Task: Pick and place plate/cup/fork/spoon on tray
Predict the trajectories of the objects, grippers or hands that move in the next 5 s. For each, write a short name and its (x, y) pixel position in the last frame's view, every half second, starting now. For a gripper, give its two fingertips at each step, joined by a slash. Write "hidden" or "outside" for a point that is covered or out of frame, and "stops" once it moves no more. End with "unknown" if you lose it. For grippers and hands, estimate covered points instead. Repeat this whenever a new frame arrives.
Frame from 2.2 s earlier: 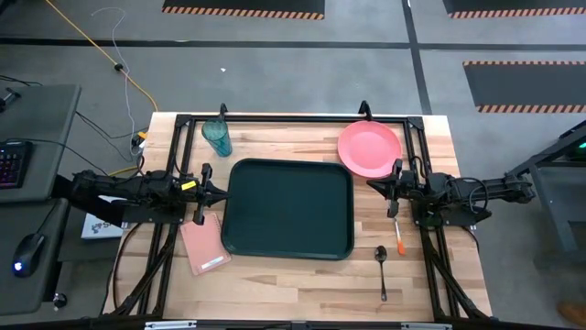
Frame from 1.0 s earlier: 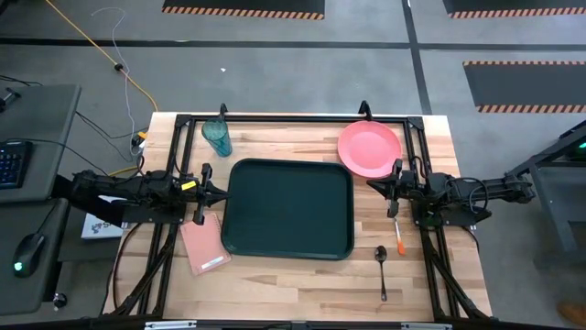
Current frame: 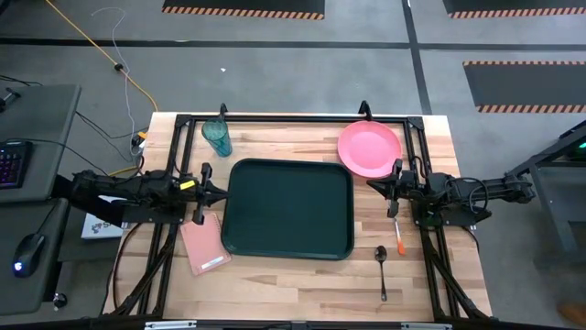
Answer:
teal translucent cup: (217, 138) (217, 138) (217, 138) (212, 136) (205, 134) (199, 134) (196, 134) stops
robot's left gripper: (232, 194)/(232, 195) (223, 158)/(224, 161) (210, 121)/(222, 131) (216, 125)/(228, 133) (215, 125)/(226, 134) (210, 124)/(221, 133) (203, 122)/(215, 132) (196, 116)/(208, 125) (193, 123)/(206, 131) (193, 125)/(206, 133) (194, 129)/(206, 136)

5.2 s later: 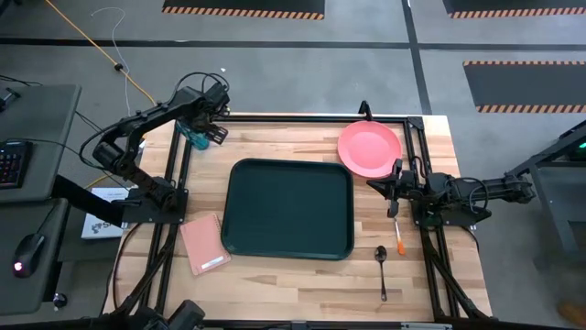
teal translucent cup: (192, 132) (191, 117) (224, 169) (243, 186) (246, 184) (246, 181) (246, 179) (245, 177) stops
robot's left gripper: (195, 129)/(204, 135) (203, 125)/(204, 126) (239, 171)/(239, 171) (242, 192)/(242, 192) (237, 182)/(237, 182) (240, 179)/(240, 181) (240, 177)/(240, 181) (243, 170)/(243, 182) (250, 148)/(252, 162) (256, 141)/(259, 156) (254, 149)/(256, 162)
robot's right gripper: (367, 182)/(367, 182) (367, 182)/(367, 182) (367, 182)/(367, 182) (367, 182)/(367, 182) (367, 182)/(367, 182) (367, 182)/(367, 182) (366, 182)/(366, 182) (366, 182)/(367, 182) (367, 182)/(367, 182) (368, 175)/(368, 175) (379, 163)/(379, 163)

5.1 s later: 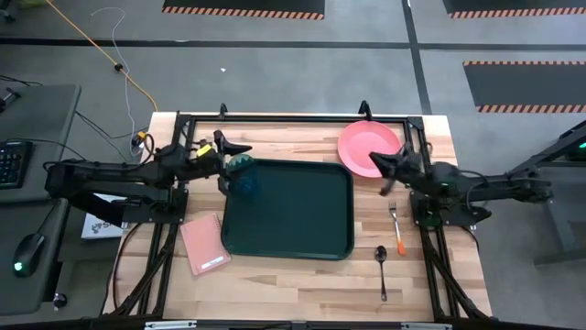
pink plate: (369, 148) (369, 148) (369, 148) (369, 148) (369, 148) (369, 148) (358, 148) (340, 162) (319, 185) (297, 208) (292, 210)
robot's right gripper: (368, 155)/(369, 154) (368, 178)/(375, 171) (367, 177)/(373, 169) (365, 178)/(371, 169) (366, 177)/(371, 168) (371, 171)/(372, 170) (366, 164)/(366, 164) (332, 198)/(332, 198) (310, 230)/(310, 230) (306, 236)/(305, 235) (314, 234)/(313, 223)

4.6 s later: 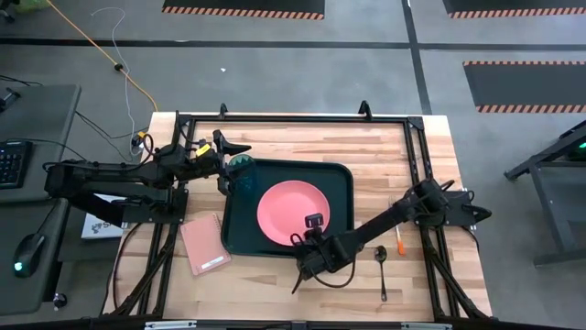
orange-handled fork: (396, 228) (396, 228) (396, 228) (396, 228) (396, 228) (396, 228) (396, 226) (372, 216) (339, 207) stops
robot's right gripper: (306, 238)/(306, 235) (317, 231)/(316, 219) (304, 234)/(305, 221) (315, 235)/(315, 222) (374, 224)/(384, 218) (387, 220)/(398, 217) (388, 218)/(388, 218) (364, 204)/(364, 204) (336, 195)/(336, 195) (336, 200)/(336, 200) (340, 201)/(340, 201)

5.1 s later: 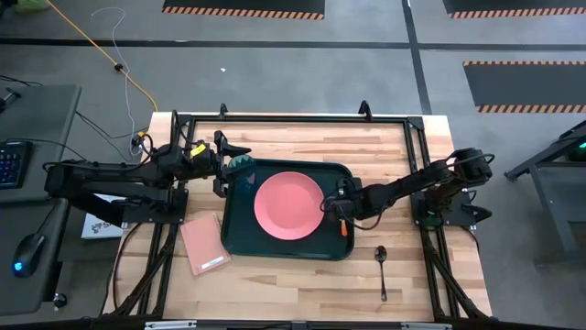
robot's right gripper: (340, 201)/(341, 201) (343, 202)/(344, 202) (342, 202)/(346, 202) (342, 199)/(347, 197) (378, 250)/(382, 246) (386, 249)/(391, 245) (383, 247)/(388, 243) (385, 257)/(389, 253) (378, 267)/(384, 265) (378, 273)/(383, 270) (377, 268)/(383, 266)

